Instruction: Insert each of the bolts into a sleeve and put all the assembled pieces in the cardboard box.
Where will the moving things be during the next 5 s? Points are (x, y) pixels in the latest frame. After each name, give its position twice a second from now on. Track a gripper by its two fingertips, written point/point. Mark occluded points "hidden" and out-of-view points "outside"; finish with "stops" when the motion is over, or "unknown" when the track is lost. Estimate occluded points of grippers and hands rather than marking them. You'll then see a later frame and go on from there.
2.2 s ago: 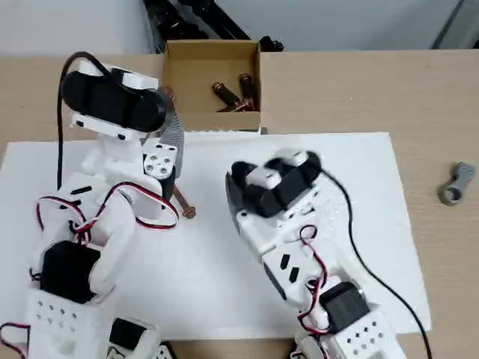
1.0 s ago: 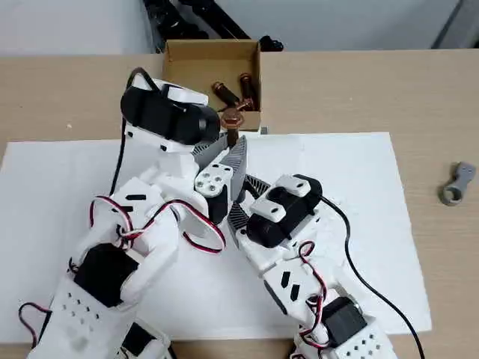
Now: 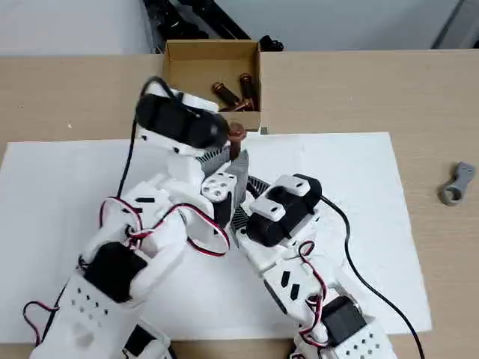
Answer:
copper bolt: (235, 150) (235, 151) (234, 158) (234, 185) (257, 159) (253, 101) hidden hidden (195, 86) (179, 84) (172, 83)
black sleeve: hidden hidden hidden hidden (257, 159) (253, 102) hidden hidden (197, 79) (180, 77) (173, 76)
copper bolt in black sleeve: (228, 96) (228, 96) (228, 96) (228, 96) (228, 96) (228, 96) (228, 96) (228, 96) hidden (237, 92) (237, 92)
left gripper: (229, 147)/(245, 150) (229, 149)/(245, 152) (228, 156)/(244, 159) (223, 172)/(251, 182) (185, 151)/(218, 158) (123, 140)/(133, 142) (109, 154)/(118, 155) (115, 165)/(128, 165) (124, 173)/(146, 172) (147, 193)/(169, 191) (158, 206)/(178, 204)
right gripper: (225, 185)/(243, 175) (225, 185)/(243, 175) (225, 185)/(243, 175) (225, 185)/(243, 176) (245, 155)/(264, 144) (236, 82)/(254, 75) (226, 60)/(241, 55) (221, 68)/(241, 64) (239, 71)/(265, 67) (287, 84)/(311, 83) (300, 92)/(323, 92)

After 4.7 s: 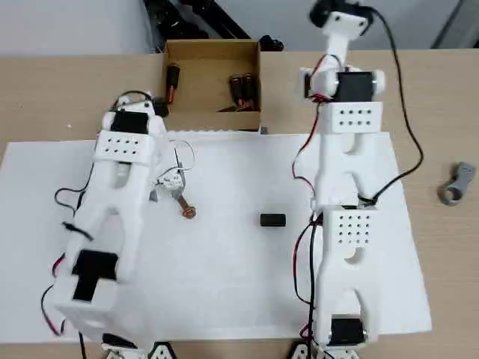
copper bolt: (180, 198) (180, 198) (180, 198) (180, 198) (181, 198) (184, 196) (182, 189) (165, 181) (149, 166) (151, 201) (160, 220)
left gripper: (156, 201)/(178, 199) (159, 204)/(179, 201) (162, 198)/(180, 192) (169, 193)/(186, 185) (174, 196)/(190, 189) (178, 197)/(191, 192) (175, 187)/(187, 183) (160, 178)/(172, 178) (142, 164)/(152, 172) (144, 198)/(148, 209) (147, 216)/(151, 229)
right gripper: (306, 89)/(329, 89) (287, 95)/(310, 94) (265, 121)/(289, 120) (267, 171)/(292, 169) (275, 210)/(301, 207) (275, 222)/(303, 218) (275, 222)/(303, 218) (275, 222)/(302, 218) (289, 216)/(315, 217) (293, 214)/(320, 217) (293, 214)/(320, 217)

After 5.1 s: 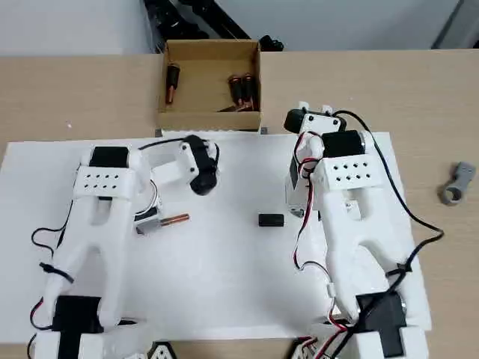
copper bolt: (162, 223) (162, 223) (162, 223) (158, 221) (158, 219) (159, 202) (162, 194) (161, 194) (159, 196) (146, 201) (153, 155)
black sleeve: (271, 220) (271, 220) (271, 220) (266, 222) (266, 222) (266, 222) (266, 222) (266, 222) (266, 222) (260, 220) (260, 220)
left gripper: (147, 218)/(151, 231) (137, 222)/(165, 228) (135, 228)/(177, 220) (145, 248)/(165, 246) (143, 234)/(157, 233) (138, 214)/(148, 213) (139, 207)/(150, 204) (141, 208)/(159, 197) (144, 209)/(166, 194) (135, 202)/(148, 196) (144, 151)/(157, 148)
right gripper: (293, 214)/(320, 217) (292, 208)/(318, 212) (278, 200)/(304, 202) (278, 200)/(304, 202) (278, 209)/(305, 210) (278, 209)/(305, 210) (278, 209)/(305, 210) (278, 209)/(305, 210) (278, 209)/(305, 210) (278, 209)/(305, 210) (275, 210)/(301, 212)

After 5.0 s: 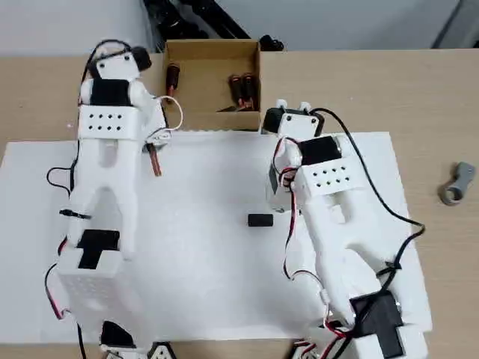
copper bolt: (153, 155) (116, 117) (94, 163) (71, 179) hidden hidden hidden hidden hidden hidden hidden
black sleeve: (260, 220) (260, 220) (260, 220) hidden hidden hidden hidden hidden hidden (314, 152) (287, 162)
left gripper: (144, 151)/(157, 148) (108, 122)/(126, 123) (88, 168)/(105, 167) (65, 185)/(81, 182) (61, 186)/(77, 183) (63, 187)/(79, 185) (65, 188)/(81, 186) (66, 177)/(81, 174) (67, 162)/(81, 160) (69, 147)/(82, 145) (127, 138)/(141, 137)
right gripper: (275, 210)/(301, 212) (267, 215)/(286, 202) (262, 219)/(275, 197) (249, 226)/(260, 203) (247, 225)/(256, 205) (247, 221)/(256, 204) (248, 218)/(255, 204) (261, 197)/(275, 185) (279, 172)/(299, 160) (296, 147)/(323, 135) (271, 158)/(294, 147)

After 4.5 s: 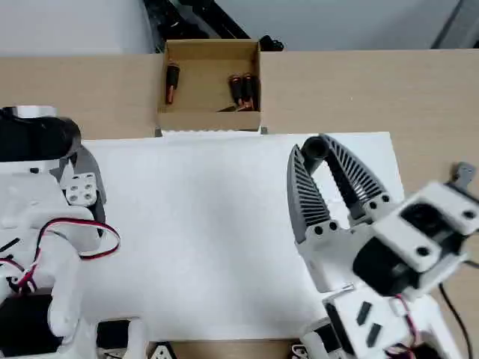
copper bolt: hidden hidden (213, 125) (221, 128) (233, 134) (245, 140) (248, 153) (249, 167) (247, 152) (242, 100) (229, 78)
black sleeve: (314, 152) (287, 162) (260, 172) hidden hidden hidden hidden hidden (247, 154) (245, 107) hidden
left gripper: (69, 147)/(82, 145) (127, 138)/(141, 137) (184, 128)/(201, 128) (215, 128)/(231, 129) (227, 134)/(243, 136) (239, 141)/(254, 144) (240, 154)/(255, 157) (229, 162)/(252, 169) (184, 161)/(210, 172) (122, 175)/(132, 177) (117, 218)/(128, 220)
right gripper: (296, 147)/(323, 135) (271, 158)/(294, 147) (246, 170)/(265, 159) (237, 175)/(254, 164) (237, 176)/(254, 165) (237, 176)/(254, 166) (237, 177)/(254, 166) (236, 176)/(254, 166) (234, 152)/(253, 143) (229, 99)/(249, 92) (219, 79)/(235, 74)

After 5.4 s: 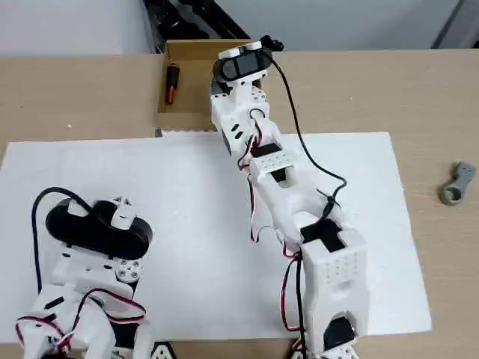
left gripper: (118, 224)/(129, 225) (116, 217)/(126, 219) (113, 210)/(123, 212) (115, 208)/(124, 209) (122, 210)/(131, 211) (127, 213)/(136, 214) stops
right gripper: (213, 82)/(228, 77) (227, 81)/(241, 77) (241, 81)/(253, 77) (267, 127)/(278, 125) (302, 199)/(311, 197) (311, 221)/(320, 219) stops

